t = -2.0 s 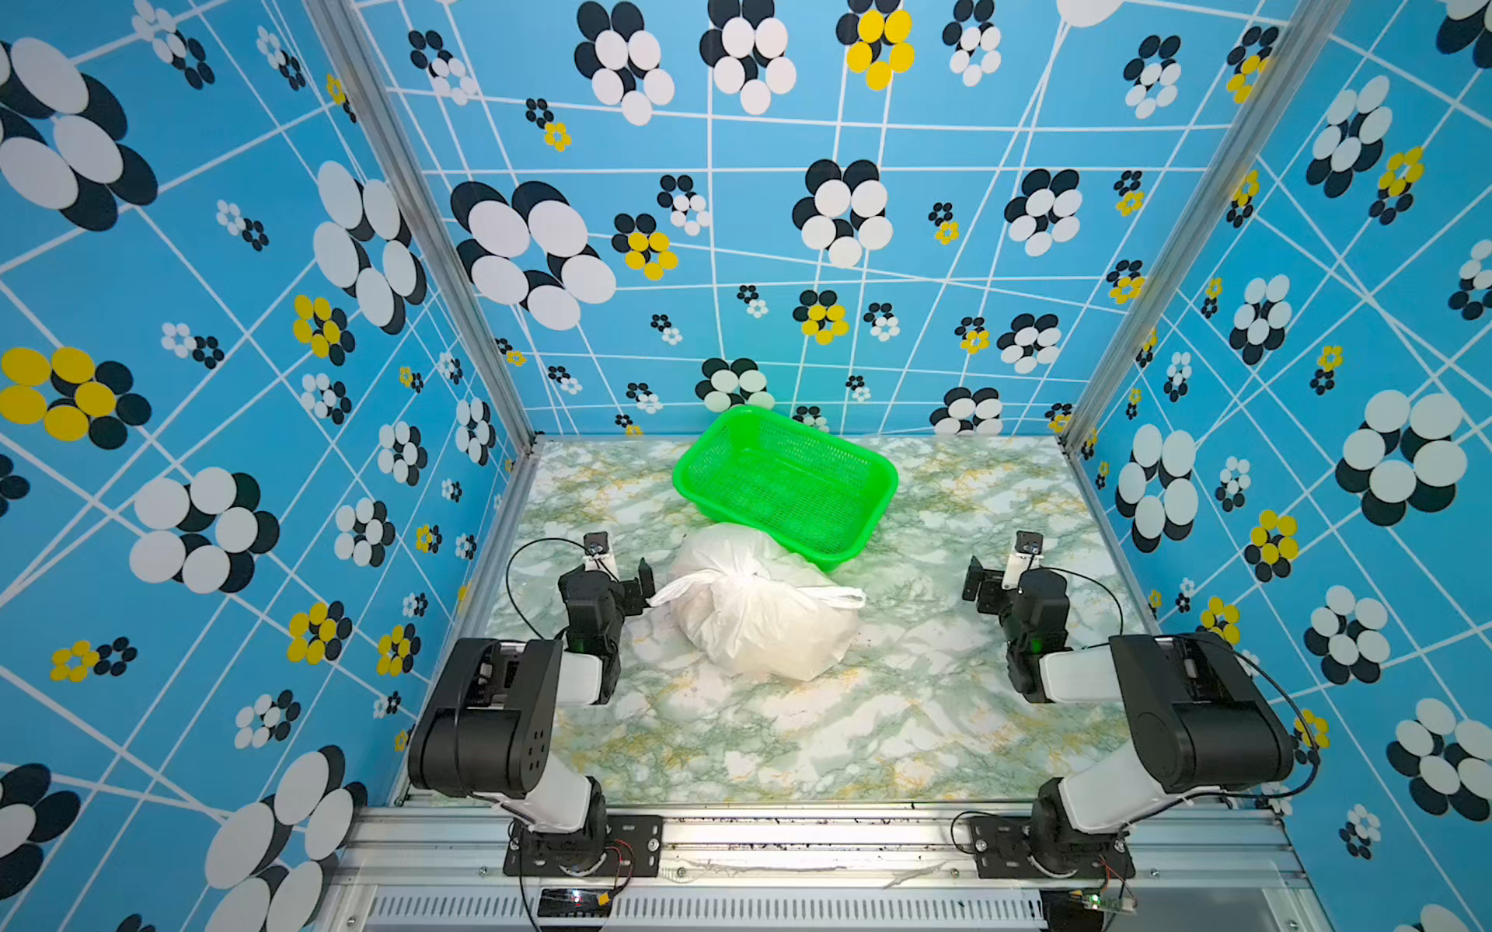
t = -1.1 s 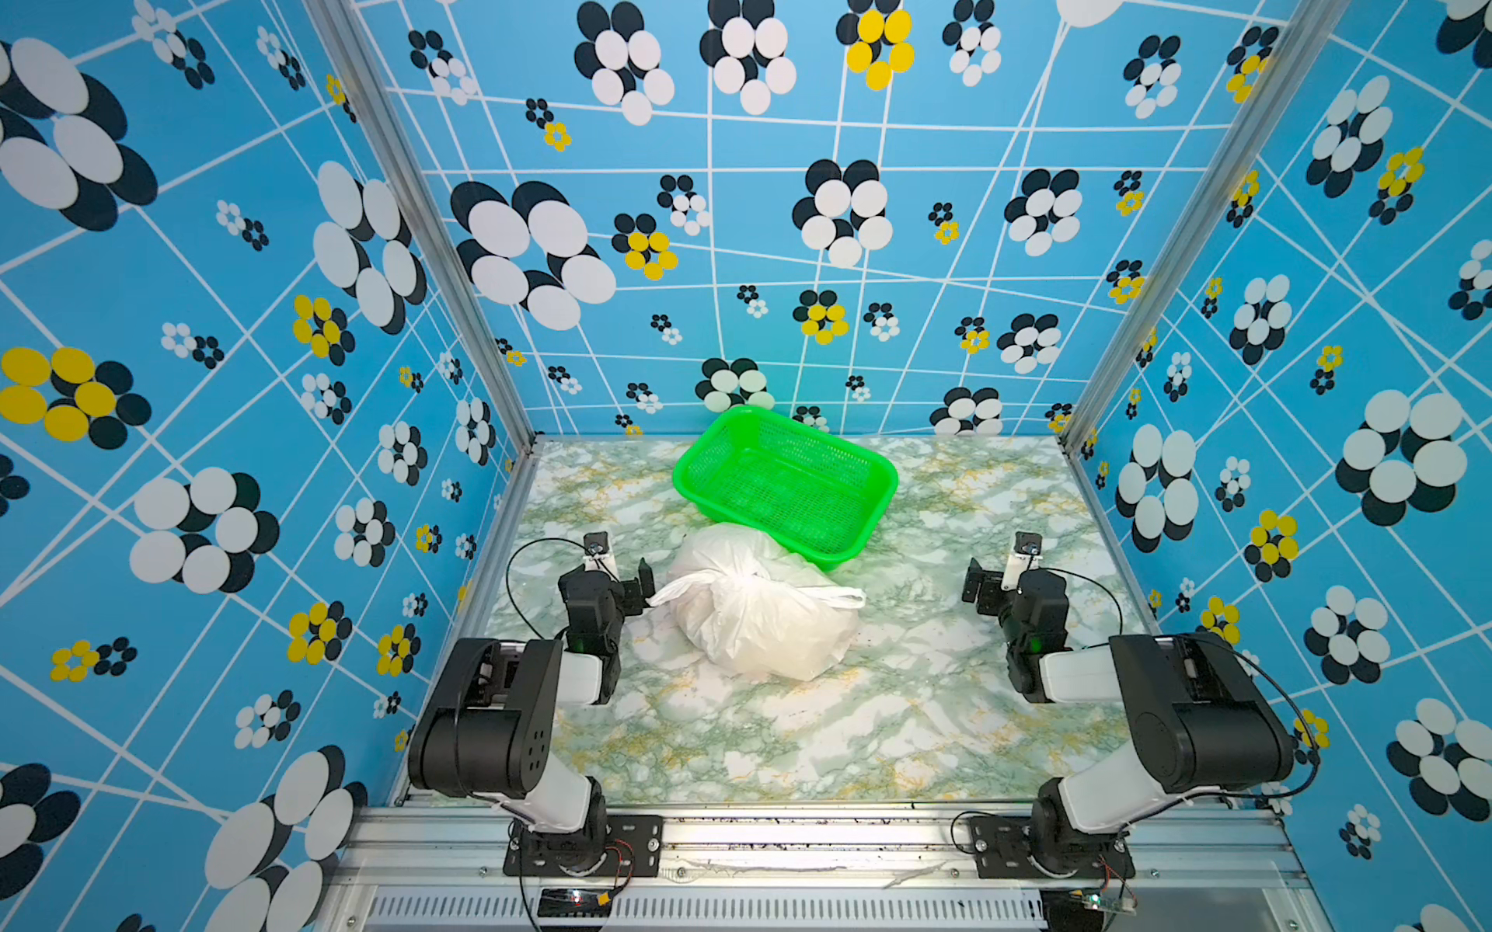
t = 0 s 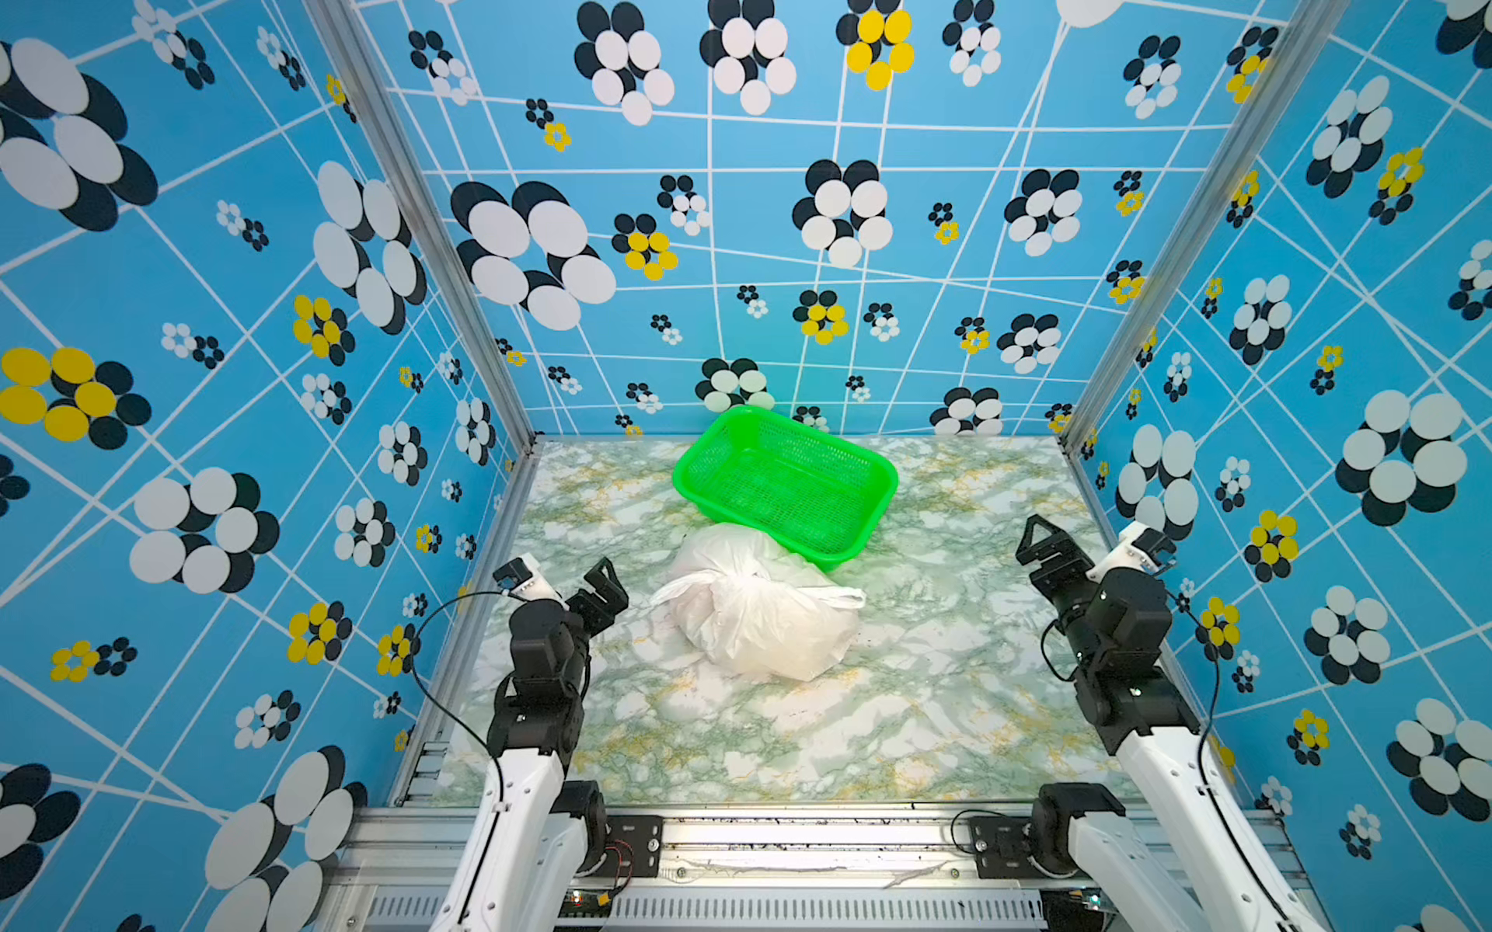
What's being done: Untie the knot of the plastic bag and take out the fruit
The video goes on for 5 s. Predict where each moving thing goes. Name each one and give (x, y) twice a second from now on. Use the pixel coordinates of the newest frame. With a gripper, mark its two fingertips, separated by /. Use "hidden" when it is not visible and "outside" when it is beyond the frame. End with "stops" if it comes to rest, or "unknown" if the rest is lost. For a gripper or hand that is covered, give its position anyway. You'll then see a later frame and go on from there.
green plastic basket: (786, 485) (786, 485) (786, 485) (810, 496) (847, 506) stops
white plastic bag: (758, 606) (758, 606) (758, 606) (758, 606) (758, 606) (758, 606) (756, 606) (753, 606) (754, 610) (762, 626) (762, 635)
robot's left gripper: (558, 593)/(607, 561) (559, 597)/(613, 573) (559, 610)/(614, 584) (565, 611)/(619, 586) (572, 613)/(626, 587) (571, 614)/(624, 589) (571, 616)/(624, 590) (571, 616)/(624, 590) (571, 616)/(624, 590) (612, 603)/(658, 589) (691, 613)/(737, 623)
robot's right gripper: (1032, 519)/(1067, 557) (878, 517)/(922, 537) (853, 526)/(897, 539) (889, 537)/(907, 543) (937, 537)/(971, 550) (830, 538)/(880, 532) (762, 588)/(811, 569) (741, 598)/(784, 578) (757, 595)/(757, 595) (788, 617)/(788, 617) (788, 643)/(788, 642)

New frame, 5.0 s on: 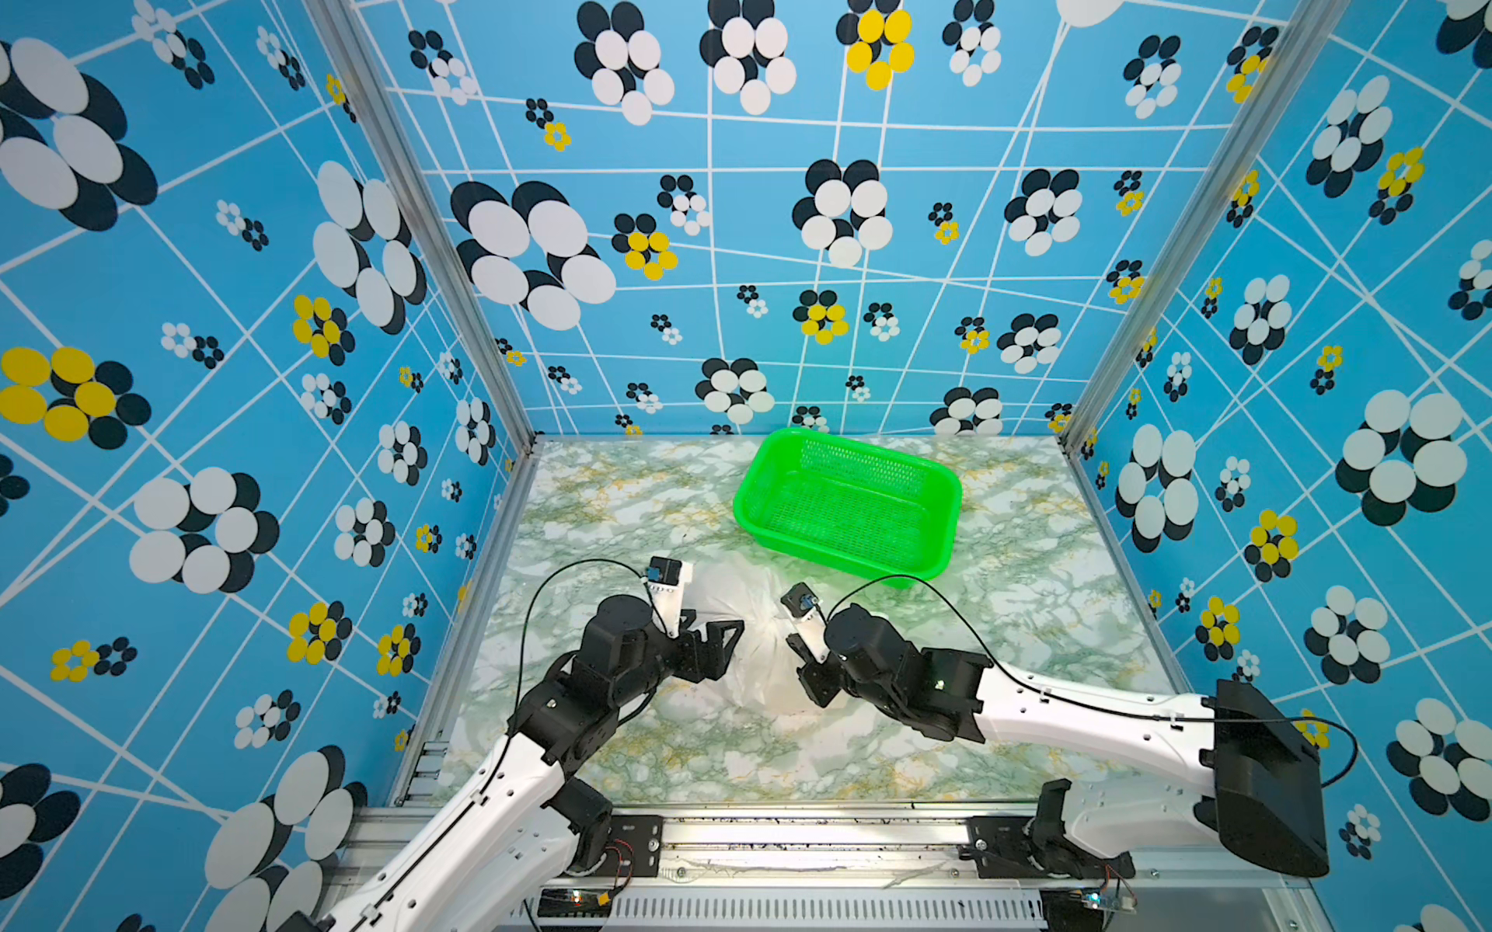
robot's left gripper: (694, 613)/(741, 624) (687, 607)/(739, 614) (676, 608)/(730, 613) (703, 615)/(752, 622) (724, 608)/(769, 611) (727, 616)/(770, 620) (756, 622)/(758, 622) (726, 607)/(728, 607) (684, 605)/(685, 605) stops
robot's right gripper: (788, 642)/(789, 642) (760, 647)/(796, 615) (771, 636)/(771, 636) (776, 646)/(776, 645) (774, 642)/(774, 642) (774, 640)/(775, 640) (774, 640)/(774, 640) (797, 637)/(797, 637) (833, 639)/(833, 639) (782, 637)/(835, 604) (749, 626)/(782, 603)

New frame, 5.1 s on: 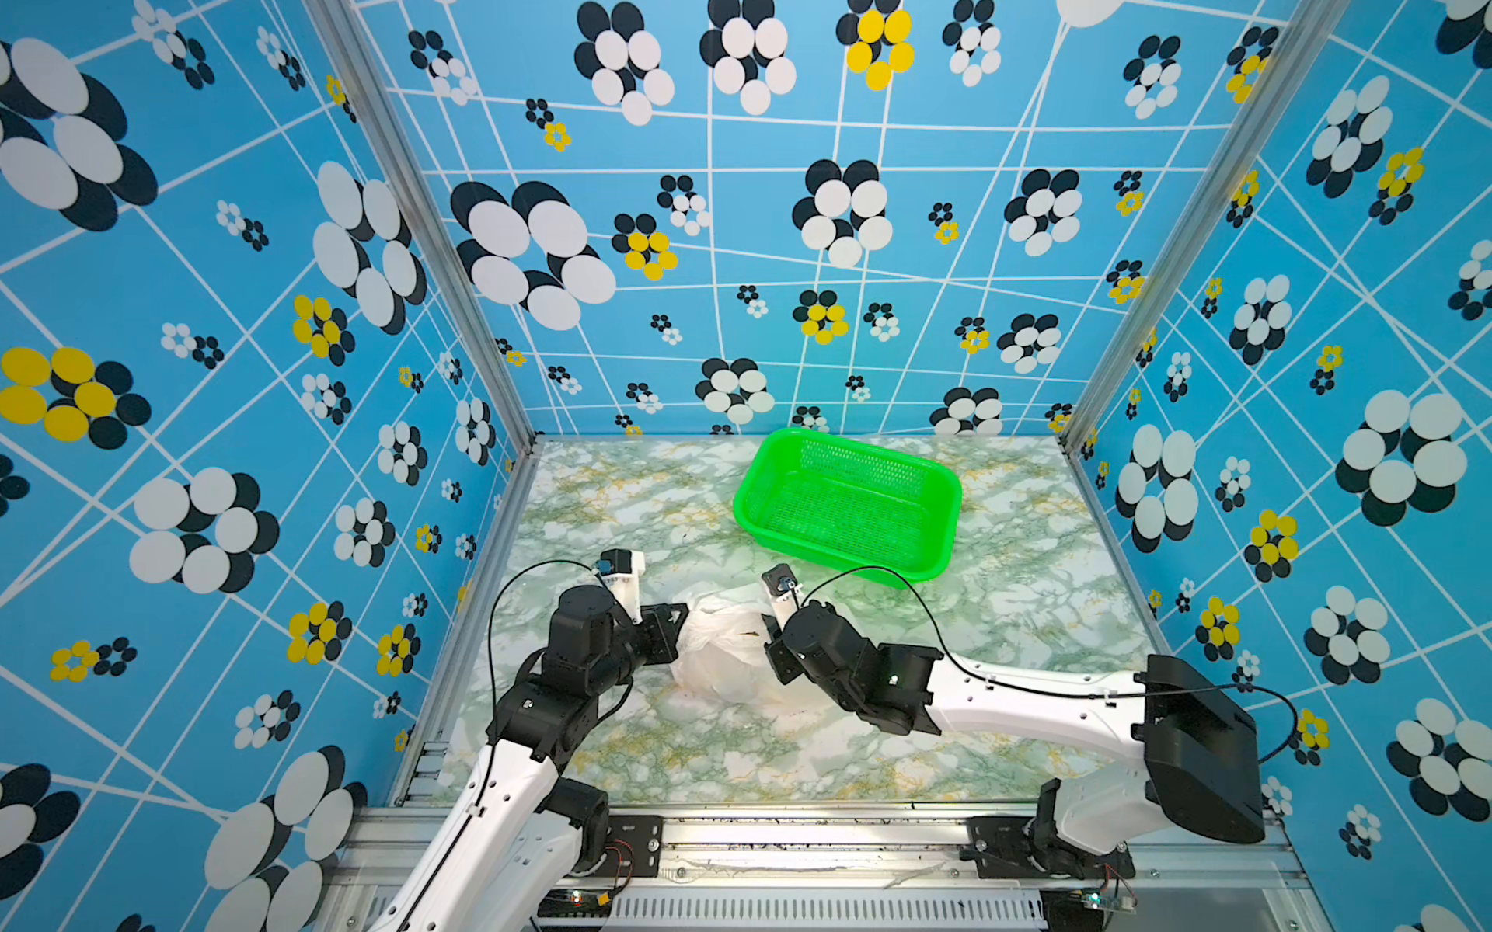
white plastic bag: (753, 645) (752, 640) (748, 637) (746, 638) (746, 638) (746, 638) (746, 641) (742, 637) (735, 626) (703, 603) (686, 605)
robot's left gripper: (683, 608)/(685, 608) (657, 610)/(659, 609) (626, 611)/(658, 598) (630, 610)/(678, 621) (695, 620)/(752, 658) (688, 605)/(749, 641) (674, 593)/(716, 610) (657, 585)/(723, 606) (658, 531)/(665, 532) (611, 495)/(613, 495) (575, 537)/(587, 533)
robot's right gripper: (764, 617)/(777, 609) (853, 612)/(860, 611) (868, 620)/(915, 616) (797, 575)/(858, 562) (800, 549)/(853, 543) (819, 546)/(819, 546) (807, 571)/(807, 570) (809, 588)/(809, 588) (824, 587)/(825, 587) (826, 518)/(827, 518) (810, 562)/(810, 562)

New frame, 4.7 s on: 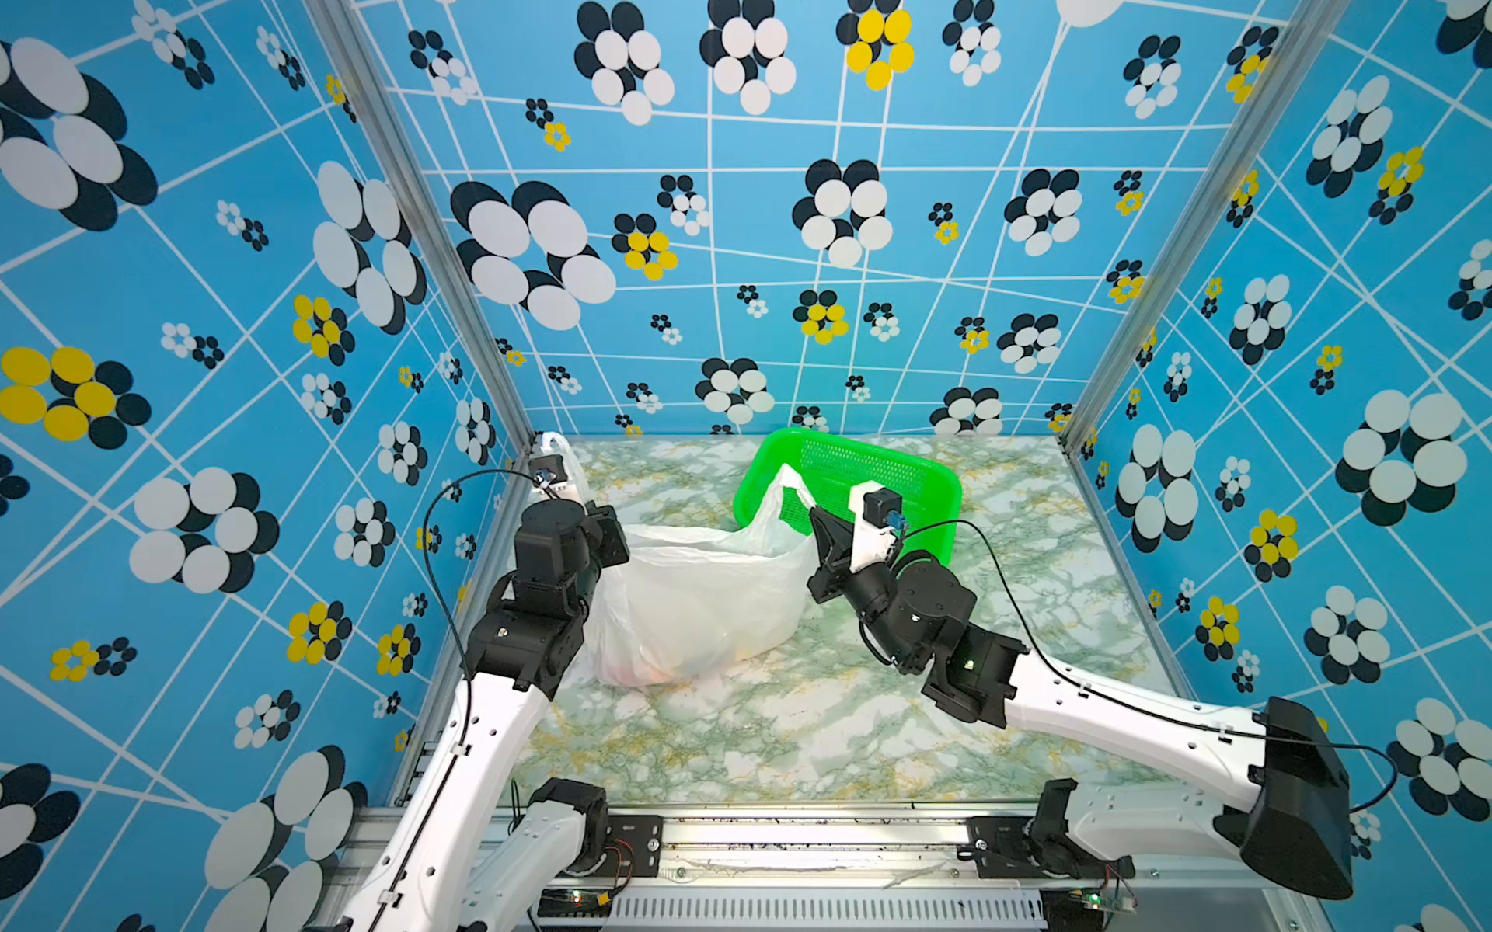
white plastic bag: (690, 596) (683, 610) (681, 613) (678, 614) (676, 615) (674, 620) (674, 634) (676, 638) (679, 643) (678, 642) (679, 619)
robot's left gripper: (590, 506)/(592, 506) (559, 543)/(598, 531) (521, 503)/(602, 489) (540, 386)/(617, 369) (561, 467)/(637, 472) (562, 468)/(632, 472) (610, 489)/(664, 509) (676, 524)/(705, 563) (708, 566)/(725, 614) (699, 586)/(701, 593) (678, 529)/(679, 531)
robot's right gripper: (812, 512)/(812, 512) (802, 563)/(821, 554) (782, 587)/(828, 539) (700, 586)/(738, 498) (686, 645)/(710, 578) (691, 610)/(697, 594) (727, 649)/(727, 649) (717, 656)/(718, 655) (725, 657)/(725, 656) (728, 655)/(728, 655) (730, 697)/(730, 697)

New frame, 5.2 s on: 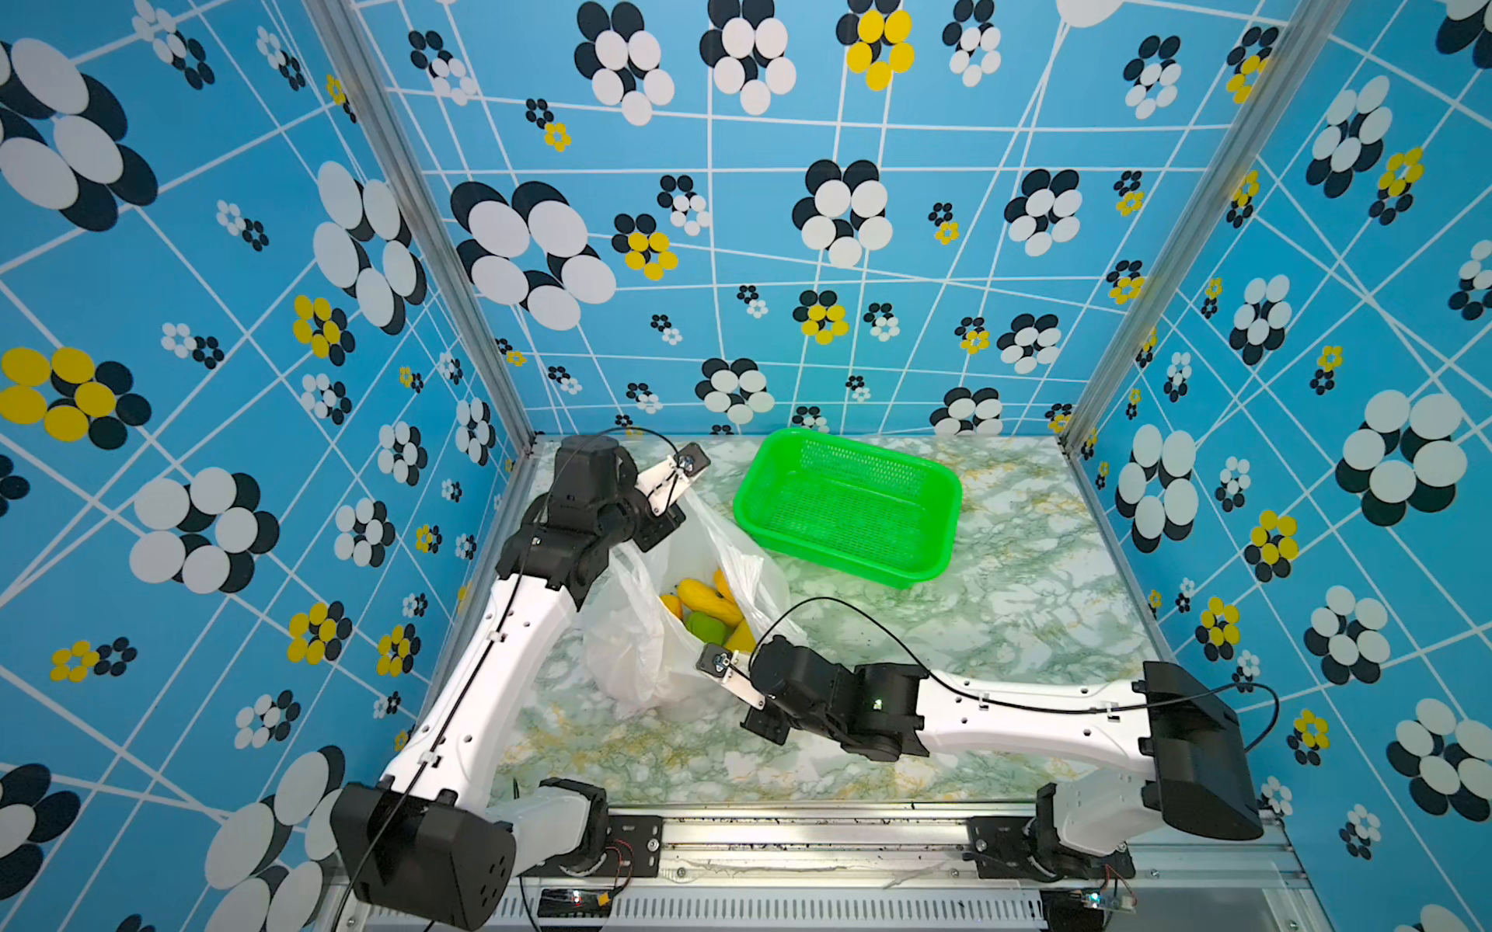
white plastic bag: (681, 606) (697, 576) (689, 587) (688, 594) (688, 599) stops
long yellow-orange fruit: (667, 613) (671, 566) (664, 586) stops
round green fruit: (704, 624) (702, 585) (696, 596) (696, 602) (697, 606) (695, 604) (695, 603) (695, 603) hidden (692, 589) (693, 589)
yellow banana: (711, 601) (709, 559) (705, 577) (707, 584) (711, 589) (711, 589) (711, 589) (711, 589) hidden hidden (706, 573)
robot's left gripper: (678, 486)/(679, 487) (675, 431)/(676, 433) (677, 484)/(678, 485) (668, 491)/(669, 492) (671, 490)/(672, 492) (671, 492)/(673, 493) (672, 492)/(674, 494) (674, 495)/(675, 497) (670, 491)/(672, 493) (672, 499)/(674, 501) (678, 503)/(679, 504)
robot's right gripper: (731, 681)/(732, 681) (719, 653)/(729, 635) (670, 660)/(703, 610) (684, 701)/(686, 696) (660, 783)/(676, 732) (690, 732)/(701, 703) (672, 689)/(675, 684) (676, 673)/(705, 650) (640, 676)/(684, 642) (657, 668)/(691, 640) (661, 648)/(692, 623)

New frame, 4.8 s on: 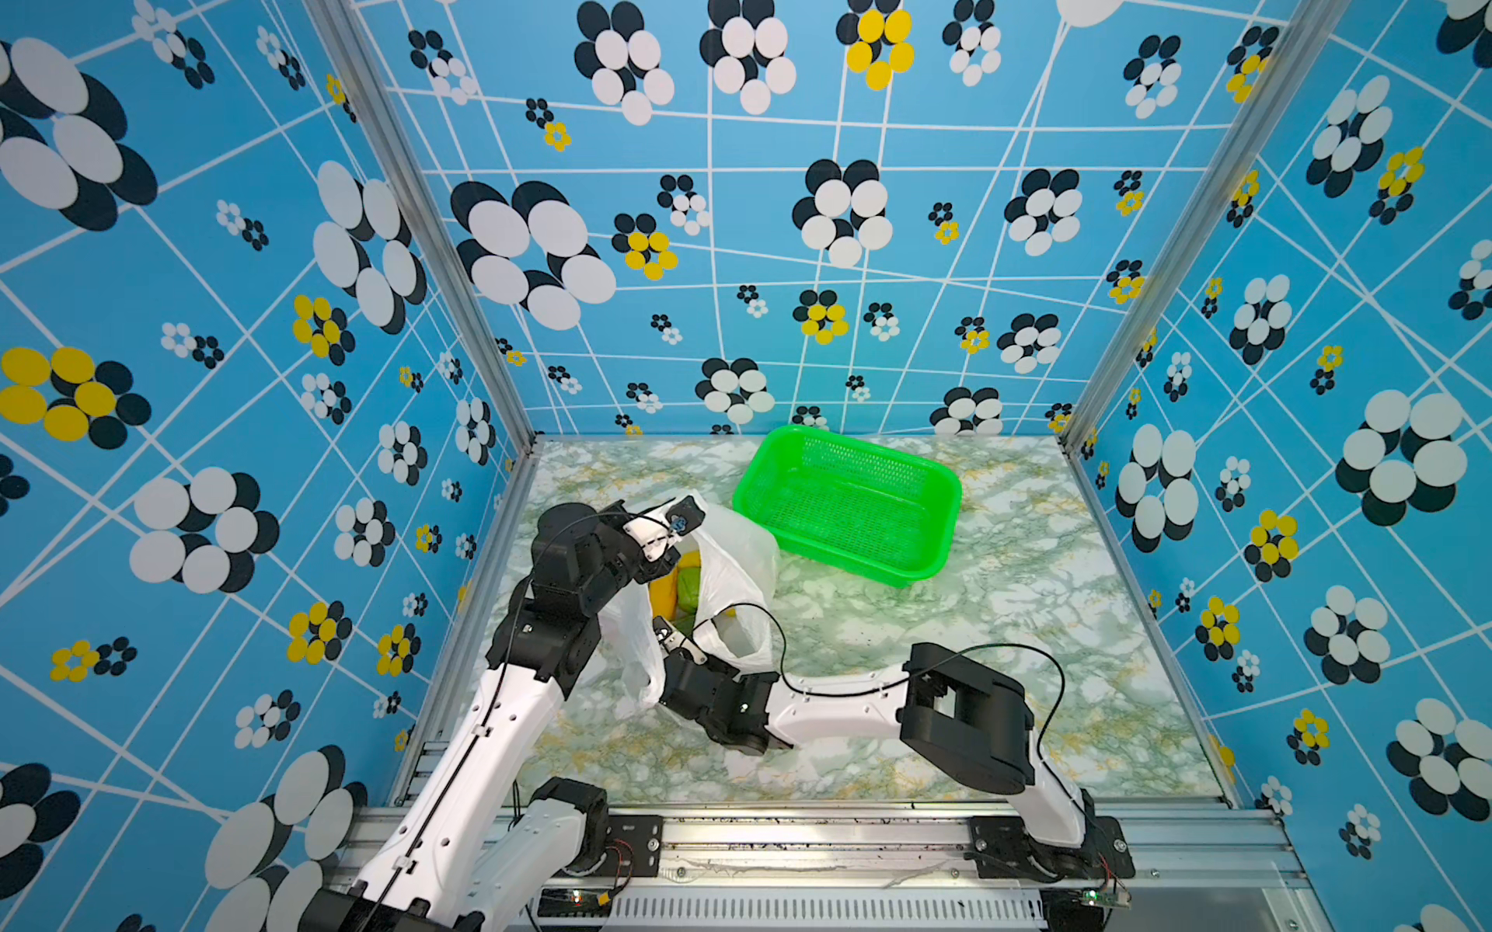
yellow banana: (706, 573) hidden hidden hidden hidden (711, 576) (711, 576) (712, 577) (715, 580) (724, 586) (730, 591)
robot's right gripper: (667, 663)/(696, 636) (656, 618)/(699, 591) (624, 657)/(664, 618) (619, 666)/(660, 625) (618, 651)/(656, 613) (685, 645)/(725, 619) (707, 653)/(750, 631) (714, 654)/(736, 644) (724, 623)/(748, 612) (761, 593)/(787, 583) (815, 564)/(841, 557)

